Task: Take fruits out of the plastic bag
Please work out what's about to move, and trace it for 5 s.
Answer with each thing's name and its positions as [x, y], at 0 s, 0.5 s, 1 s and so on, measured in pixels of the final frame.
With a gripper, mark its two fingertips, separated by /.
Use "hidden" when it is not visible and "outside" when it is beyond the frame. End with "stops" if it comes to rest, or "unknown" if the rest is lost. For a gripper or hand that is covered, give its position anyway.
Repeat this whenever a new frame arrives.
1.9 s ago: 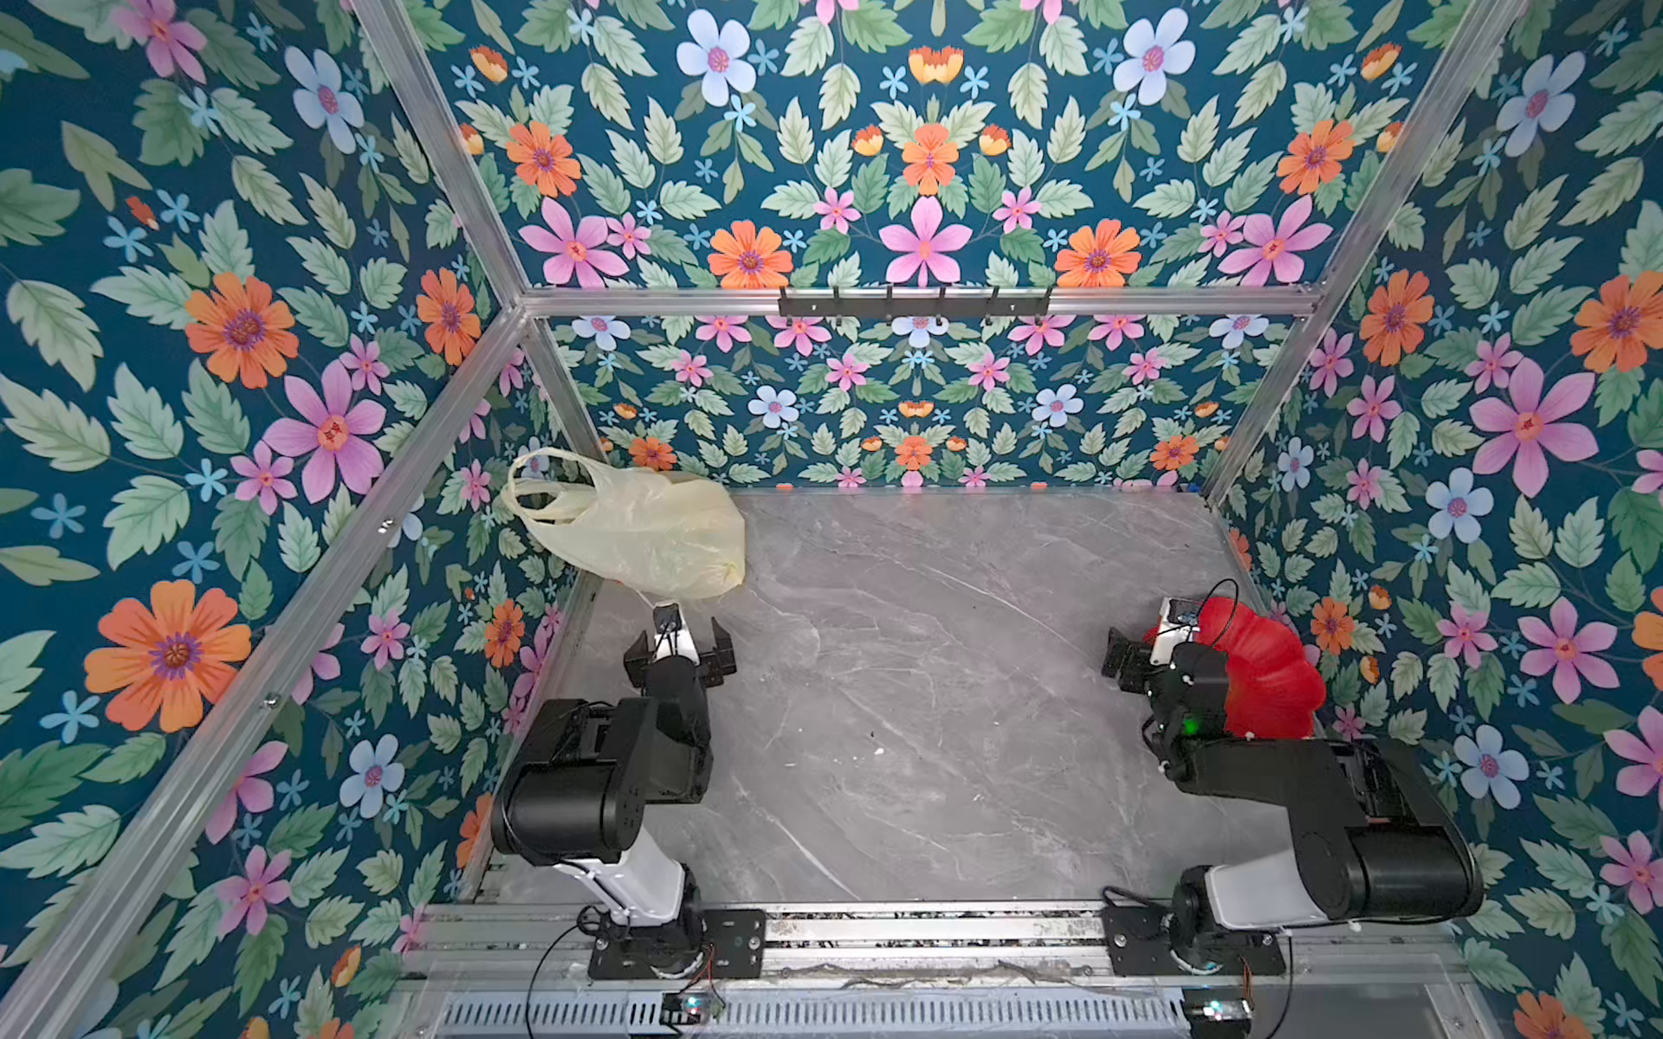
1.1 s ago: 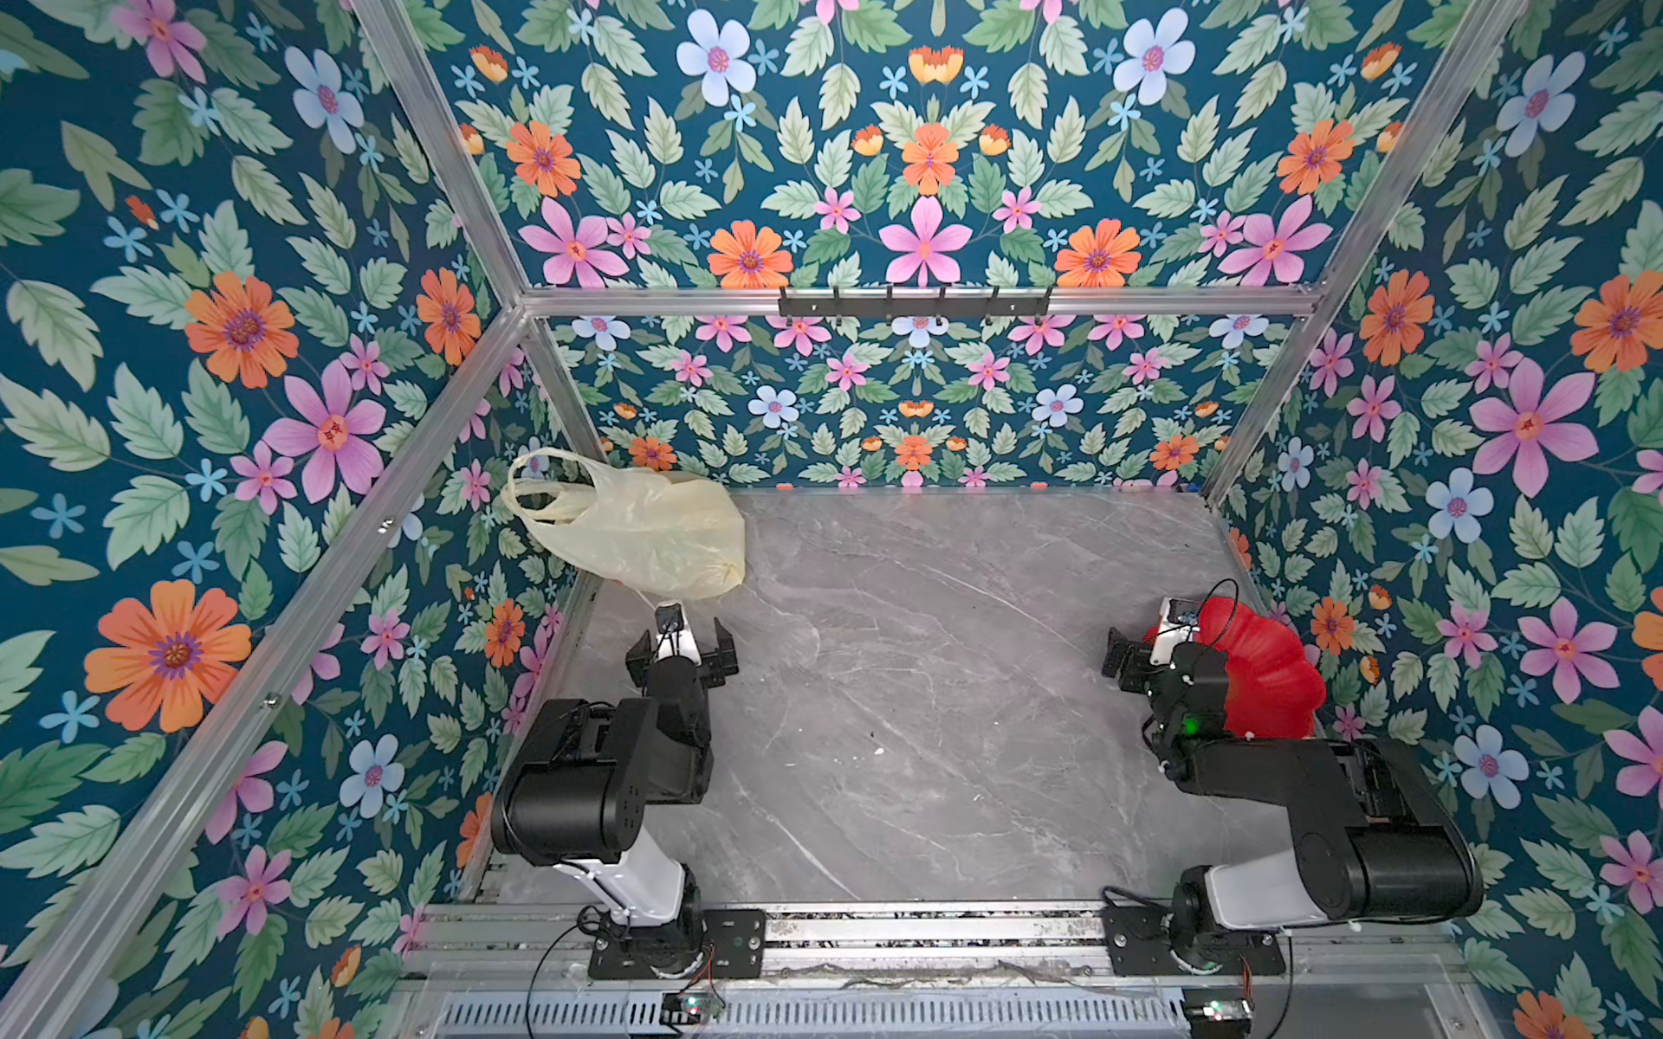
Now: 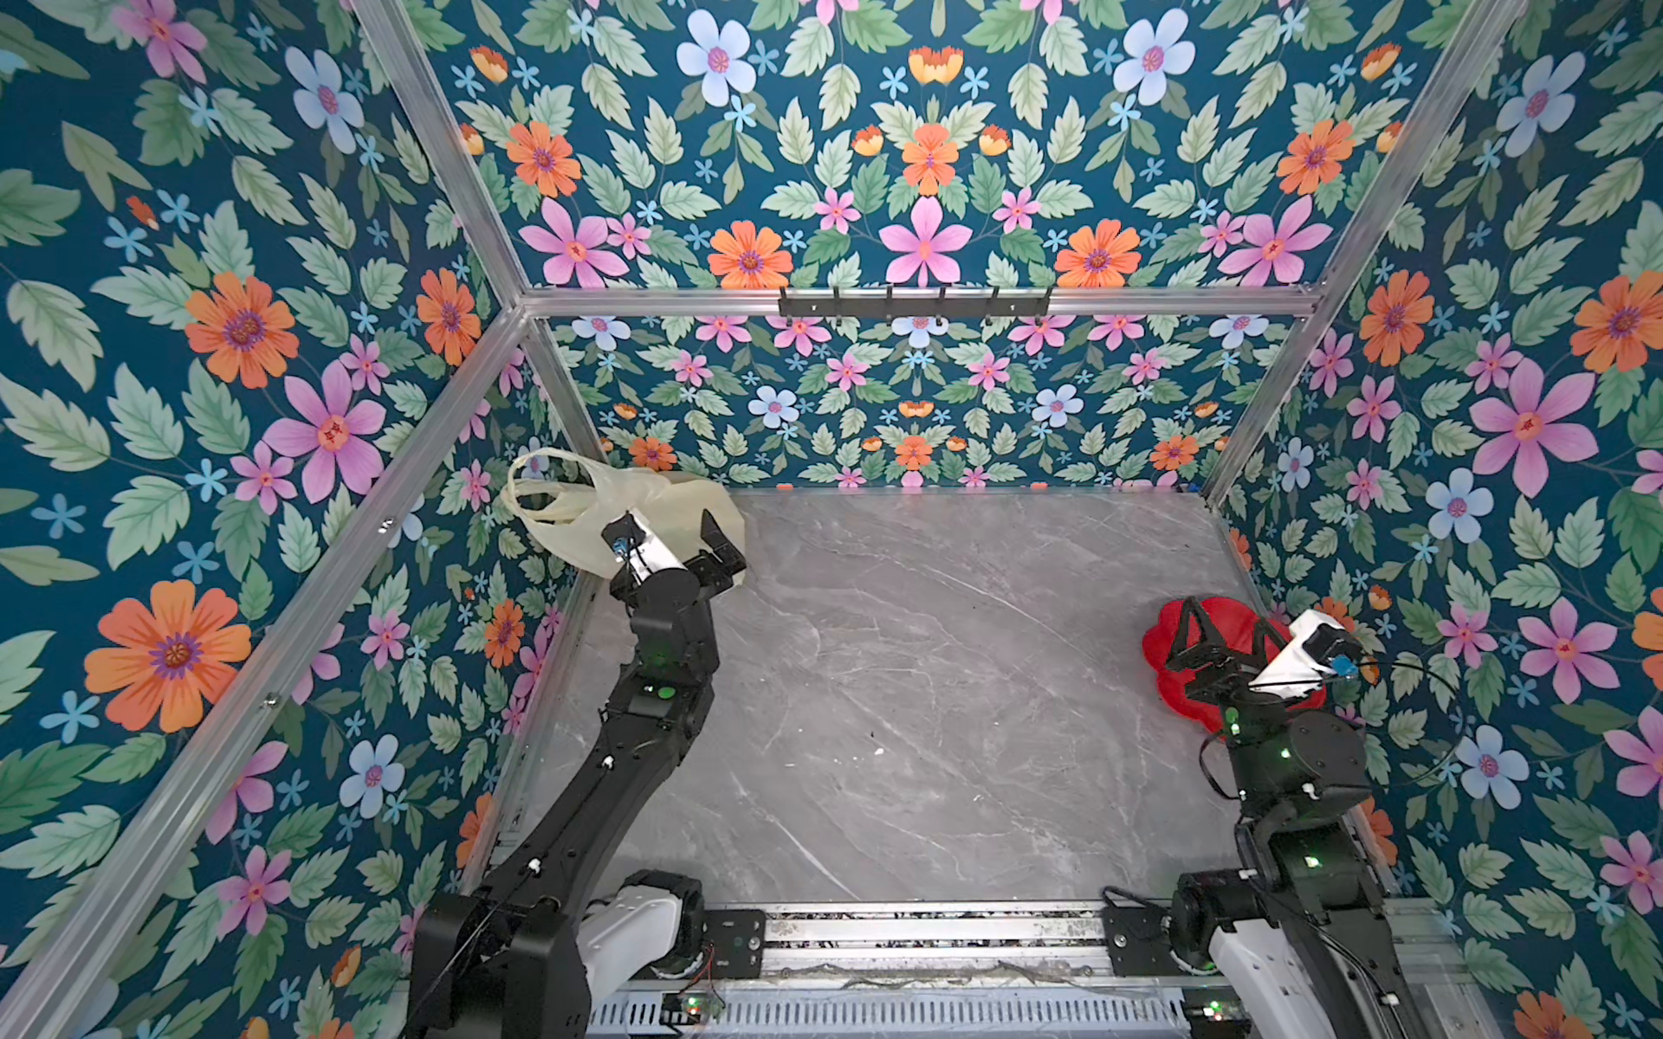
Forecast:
pale yellow plastic bag of fruit: [650, 530] [650, 530] [650, 530] [652, 527] [670, 523] [719, 518] [848, 551] [941, 577] [950, 577] stops
robot's left gripper: [642, 548]/[704, 516] [570, 545]/[627, 502] [538, 582]/[586, 535] [556, 540]/[586, 511] [613, 509]/[613, 509] [759, 498]/[759, 498] [932, 527]/[932, 527] [1024, 541]/[1047, 545] [1022, 583]/[1065, 609] [938, 578]/[977, 627] [908, 546]/[936, 577]
robot's right gripper: [1184, 600]/[1249, 621] [1140, 619]/[1197, 637] [1127, 629]/[1183, 647] [1127, 631]/[1182, 649] [1127, 631]/[1183, 651] [1125, 632]/[1180, 653] [1120, 632]/[1173, 656] [1122, 629]/[1174, 653] [1118, 633]/[1170, 658] stops

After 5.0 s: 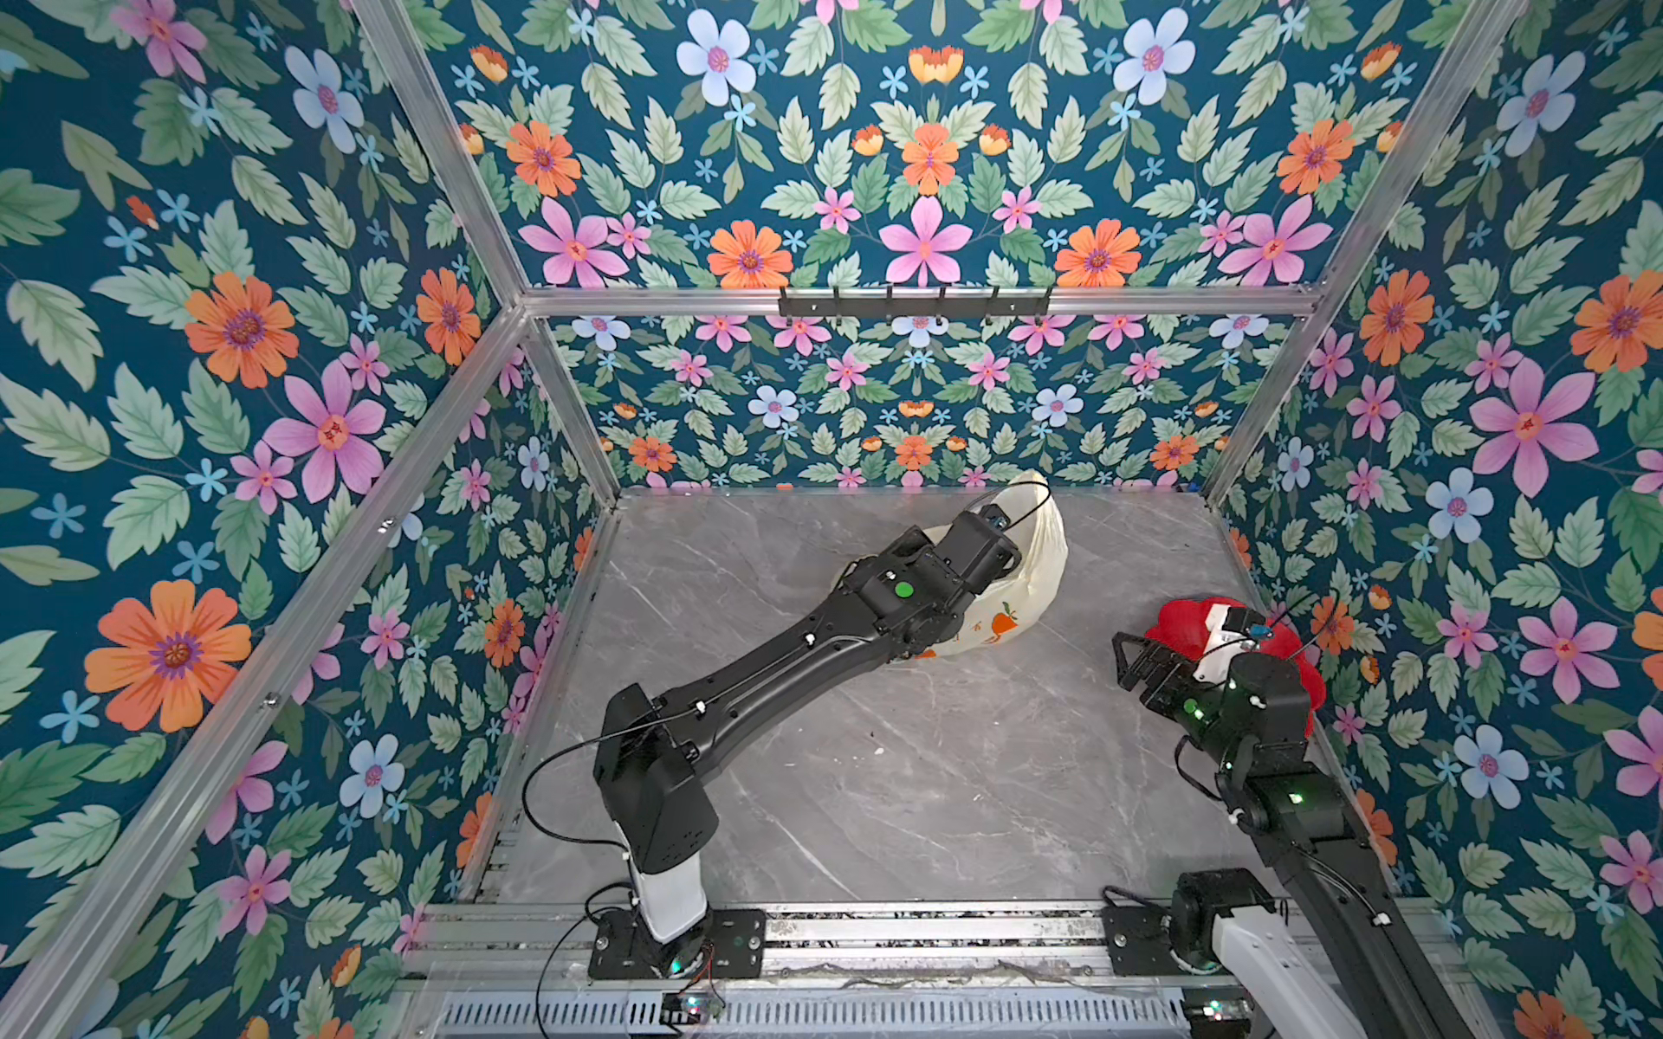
pale yellow plastic bag of fruit: [961, 582] [959, 584] [954, 584] [954, 584] [954, 578] [947, 635] [942, 651] stops
robot's left gripper: [908, 546]/[934, 575] [864, 537]/[864, 537] [867, 547]/[867, 547] [857, 553]/[857, 553] [839, 497]/[839, 497] [819, 535]/[819, 535] [809, 624]/[815, 622] [766, 571]/[812, 563] [857, 587]/[906, 593] [840, 640]/[889, 649] [825, 653]/[870, 655]
robot's right gripper: [1114, 637]/[1162, 662] [1066, 622]/[1120, 631] [1039, 550]/[1102, 560] [1026, 543]/[1066, 552] [1066, 532]/[1068, 533] [1082, 592]/[1083, 592] [1056, 664]/[1057, 665] [1050, 638]/[1051, 638] [1050, 636]/[1052, 637] [1054, 642]/[1056, 643] [1061, 649]/[1063, 649]

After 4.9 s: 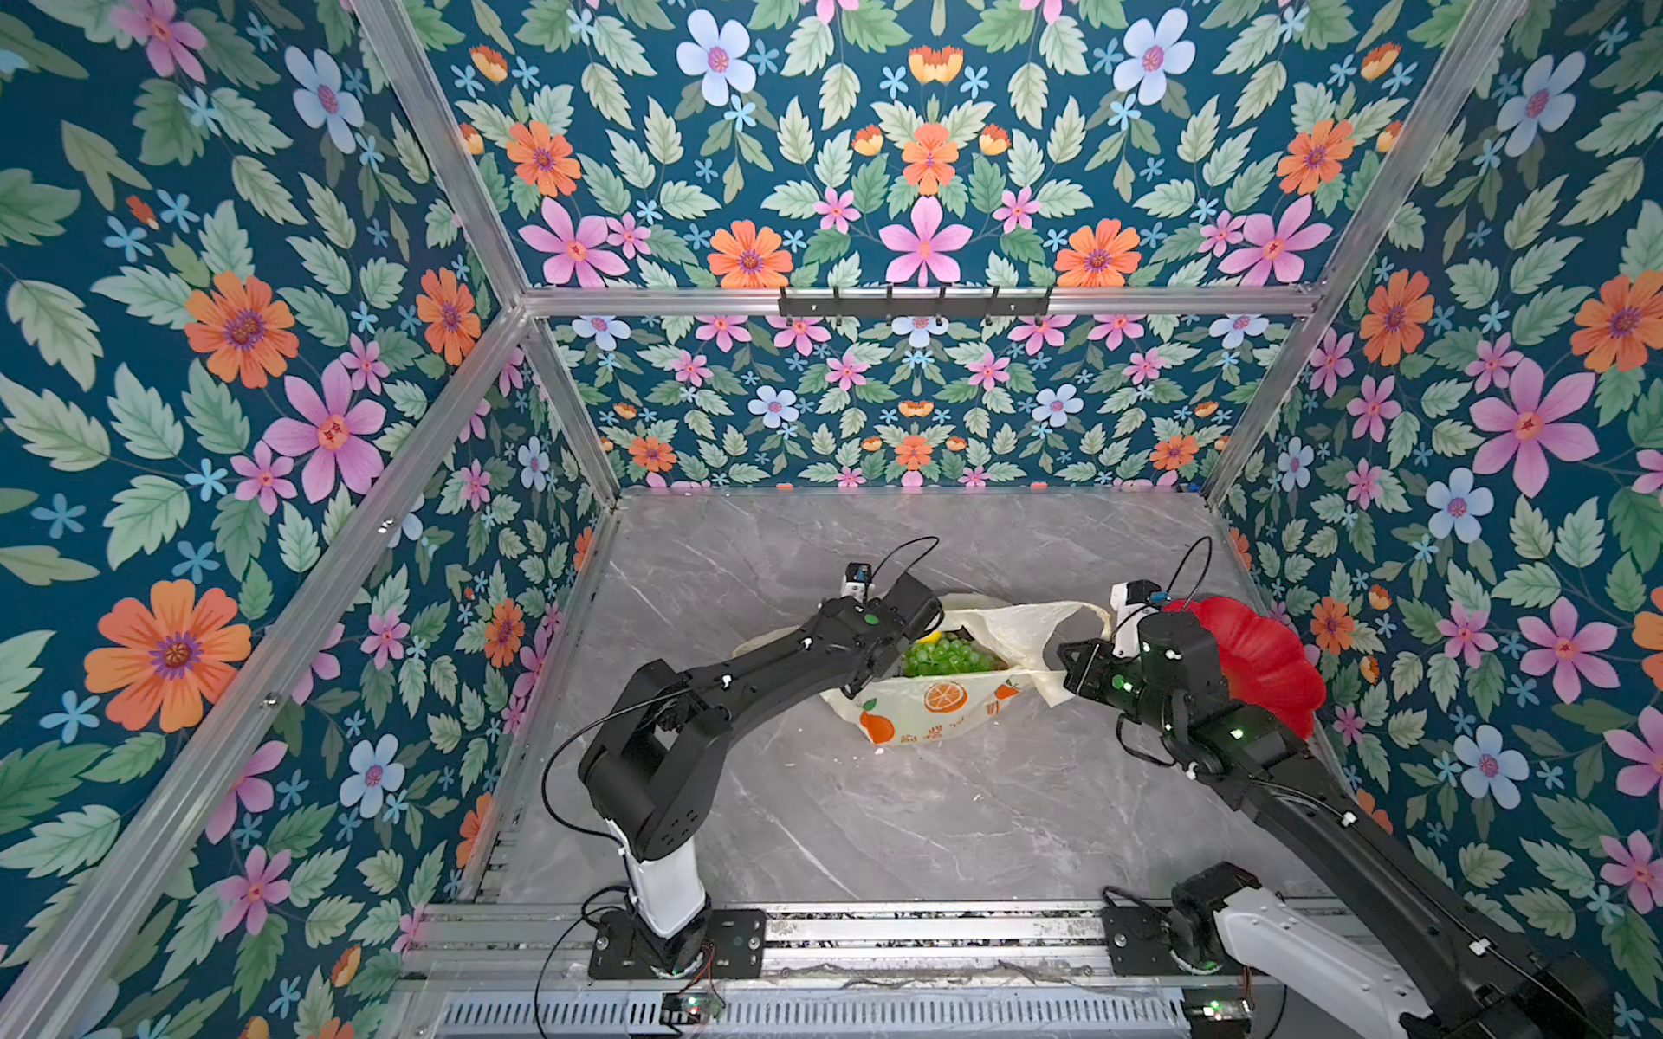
pale yellow plastic bag of fruit: [935, 665] [951, 652] [966, 639] [967, 643] [962, 646] [953, 647] stops
robot's left gripper: [817, 649]/[871, 653] [838, 638]/[838, 638] [869, 589]/[869, 589] [876, 590]/[876, 590] [877, 595]/[877, 595] [879, 602]/[879, 602] [862, 613]/[862, 613] [855, 601]/[855, 601] [878, 616]/[878, 616] stops
robot's right gripper: [1058, 649]/[1059, 650] [1081, 633]/[1082, 634] [1068, 608]/[1075, 612] [1081, 614]/[1152, 624] [995, 636]/[1062, 627] [978, 655]/[1033, 643] [1038, 621]/[1040, 621] [1032, 595]/[1034, 596] [1014, 564]/[1015, 565] [993, 579]/[1045, 587] [993, 625]/[1051, 625]

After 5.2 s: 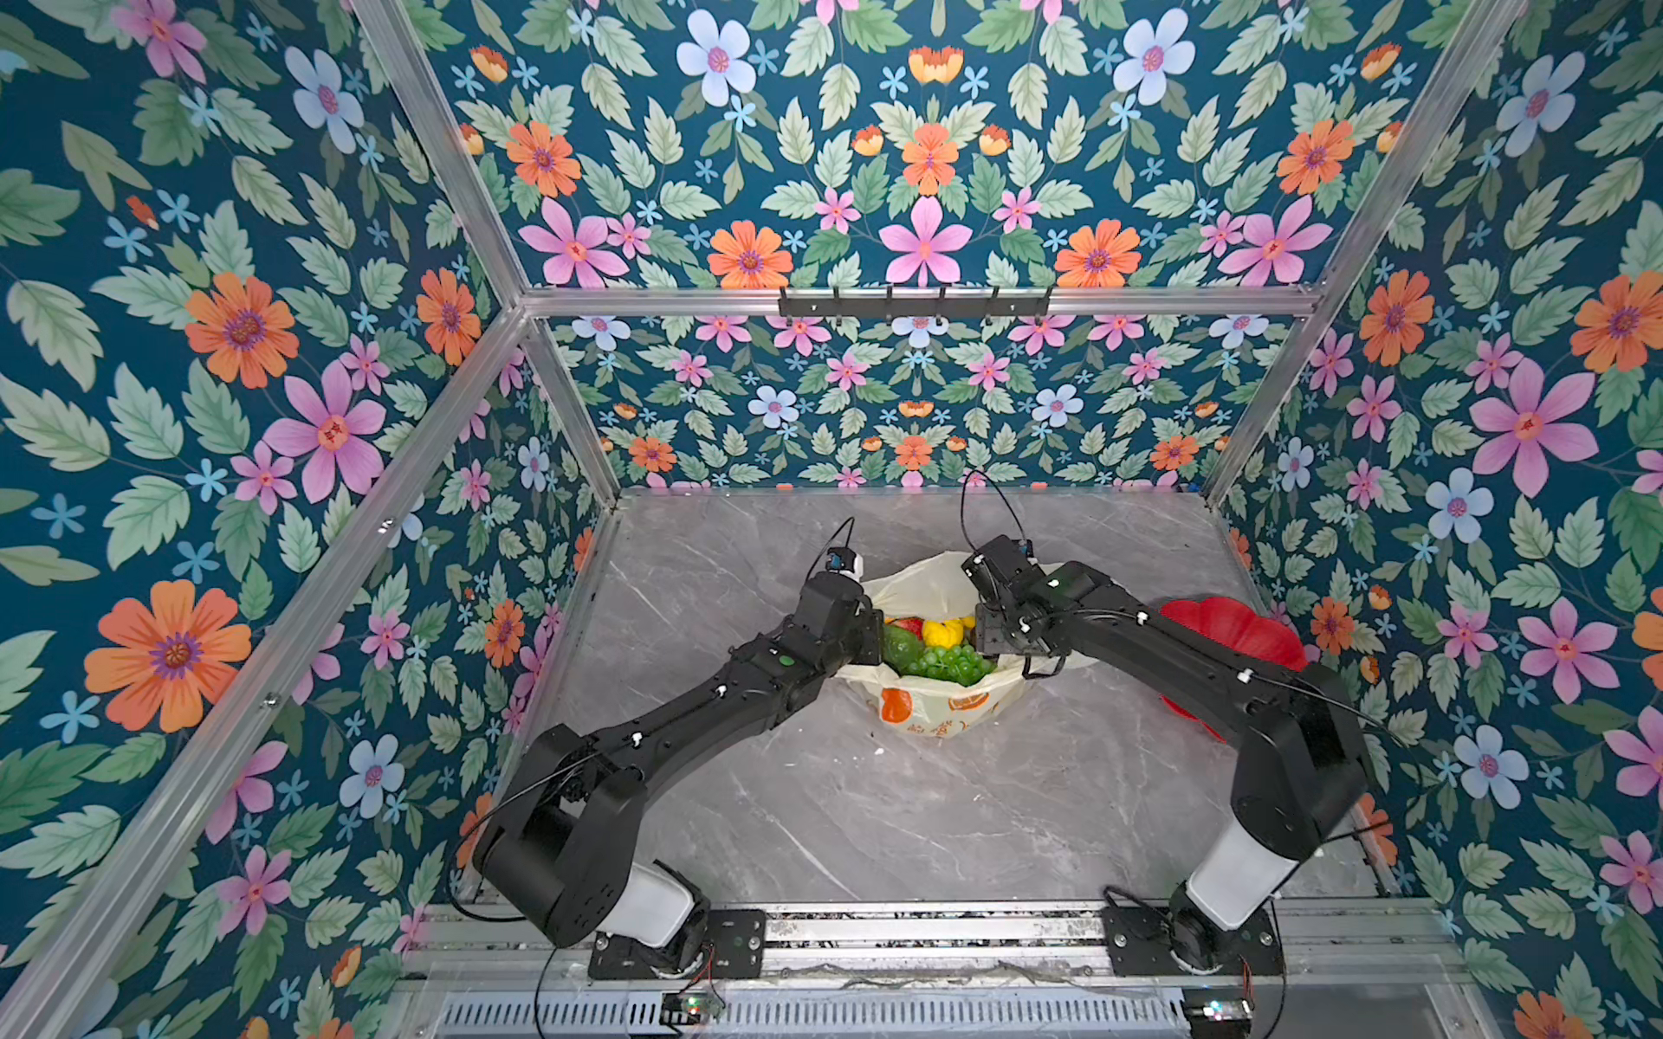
pale yellow plastic bag of fruit: [938, 644] [933, 647] [933, 614] [935, 608] [933, 615] [940, 618] [931, 618] [925, 609] stops
robot's left gripper: [874, 621]/[874, 621] [813, 615]/[813, 615] [863, 548]/[863, 548] [827, 570]/[866, 562] [838, 595]/[886, 589] [838, 615]/[854, 612] [812, 632]/[812, 632] [828, 626]/[828, 626] [852, 630]/[852, 630] [850, 631]/[850, 631] [826, 635]/[826, 635]
robot's right gripper: [991, 634]/[1043, 635] [1046, 634]/[1049, 635] [1011, 600]/[1013, 601] [1005, 626]/[1007, 627] [997, 635]/[998, 635] [1003, 635]/[1005, 635] [1019, 603]/[1020, 603] [998, 575]/[999, 576] [994, 566]/[1016, 585] [978, 597]/[1029, 611] [1009, 620]/[1019, 622]

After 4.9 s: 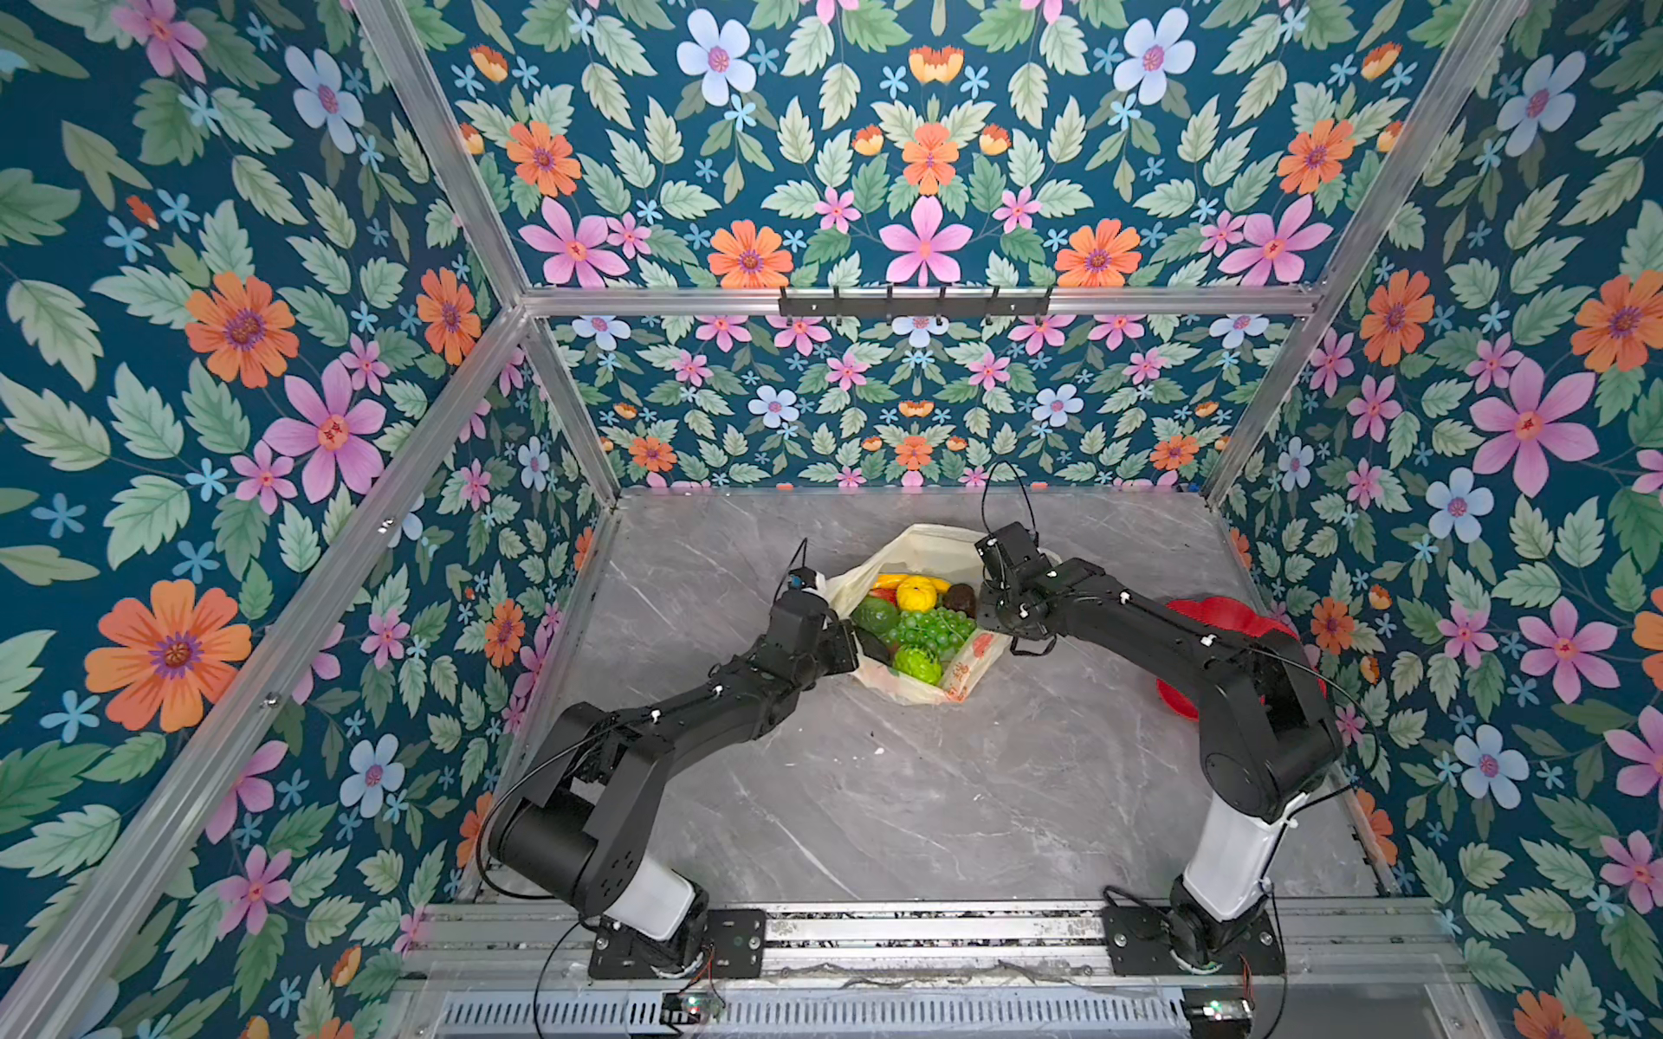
pale yellow plastic bag of fruit: [920, 610] [920, 610] [925, 608] [922, 610] [899, 613] [893, 595] [891, 592] [897, 595] stops
robot's left gripper: [847, 634]/[847, 634] [828, 633]/[832, 632] [803, 627]/[845, 627] [809, 581]/[851, 589] [785, 587]/[785, 587] [826, 549]/[829, 548] [790, 574]/[829, 566] [808, 616]/[834, 609] [809, 626]/[809, 626] [819, 645]/[819, 645] [809, 647]/[809, 647]
robot's right gripper: [988, 611]/[1016, 618] [1010, 624]/[1012, 625] [999, 614]/[1002, 614] [1001, 615]/[1003, 616] [1009, 623]/[1011, 623] [978, 610]/[980, 611] [976, 628]/[977, 628] [979, 641]/[981, 641] [986, 631]/[988, 632] [972, 609]/[1022, 609] [979, 601]/[1000, 598]

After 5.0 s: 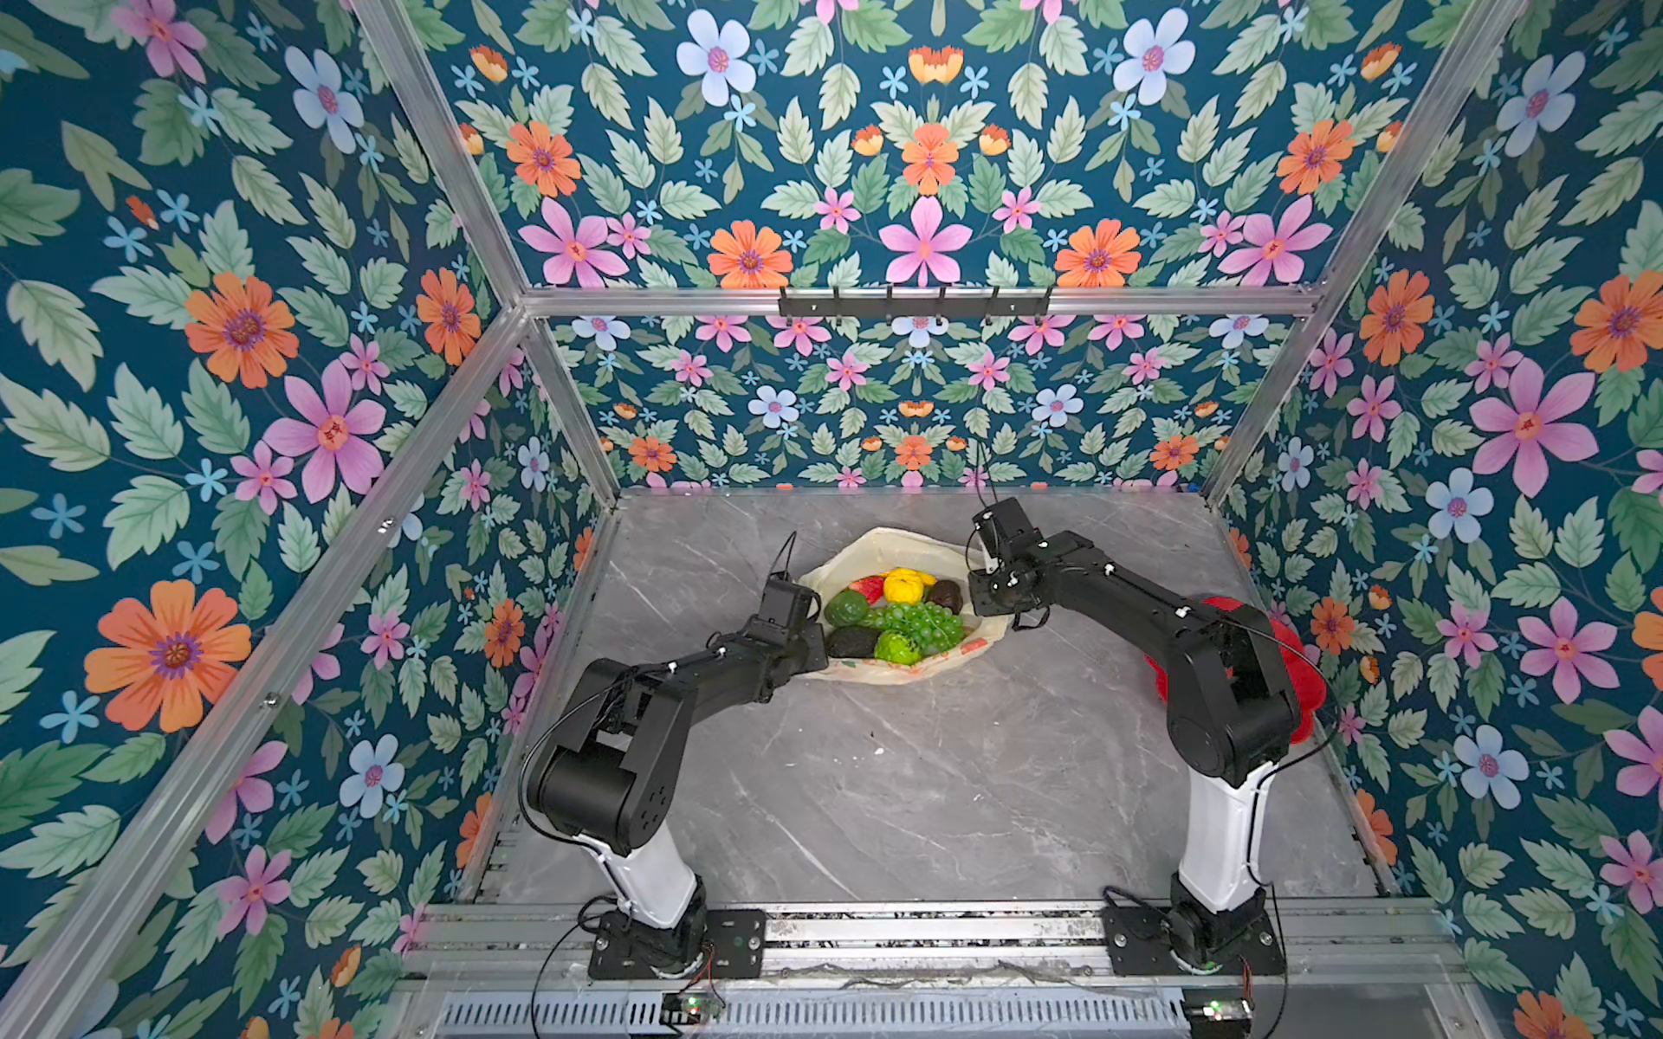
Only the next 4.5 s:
pale yellow plastic bag of fruit: [899, 605] [865, 577] [864, 595] [838, 603] stops
red flower-shaped bowl: [1234, 670] [1234, 670] [1234, 670] [1234, 670] [1234, 670] [1234, 670] [1235, 670] [1237, 670] [1232, 674] [1206, 691]
robot's left gripper: [805, 647]/[805, 647] [787, 602]/[787, 602] [794, 628]/[794, 628] [750, 648]/[750, 648] [772, 649]/[772, 649] stops
robot's right gripper: [985, 600]/[1000, 598] [965, 568]/[966, 568] [965, 587]/[966, 587] [915, 584]/[916, 584] [924, 588]/[948, 589] [999, 611]/[1042, 616] [1122, 636]/[1182, 670] [1127, 648]/[1182, 686] [1115, 659]/[1167, 697] [1075, 670]/[1131, 702]

